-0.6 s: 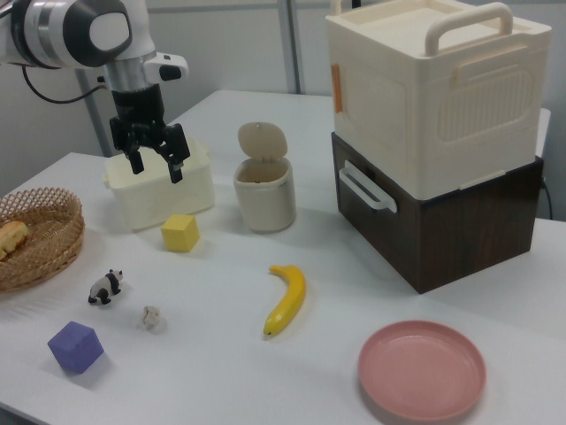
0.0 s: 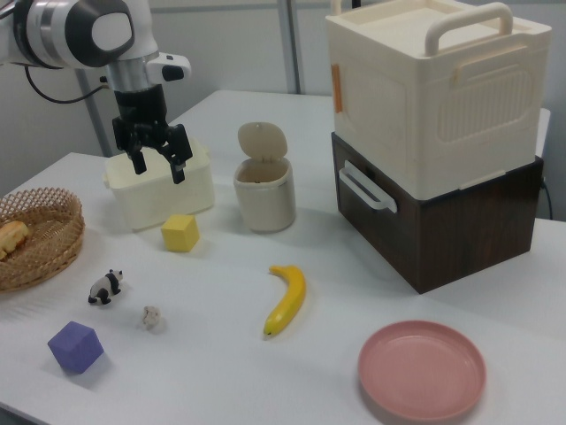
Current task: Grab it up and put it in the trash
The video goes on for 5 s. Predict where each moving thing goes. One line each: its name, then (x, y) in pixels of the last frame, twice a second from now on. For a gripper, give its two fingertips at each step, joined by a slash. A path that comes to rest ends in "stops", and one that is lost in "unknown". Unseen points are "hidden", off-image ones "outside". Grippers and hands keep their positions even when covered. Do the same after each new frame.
crumpled white paper ball: (151, 317) (151, 317) (151, 317) (151, 316) (149, 314) (147, 312) (165, 254) (195, 160) (232, 158) hidden hidden
gripper: (180, 182)/(145, 174) (180, 182)/(145, 174) (169, 217)/(130, 210) (161, 284)/(124, 281) (165, 312)/(132, 310) (159, 320)/(140, 319) (163, 273)/(151, 272) (205, 167)/(193, 167) (250, 160)/(239, 158) (262, 158)/(247, 155) (264, 141)/(234, 137)

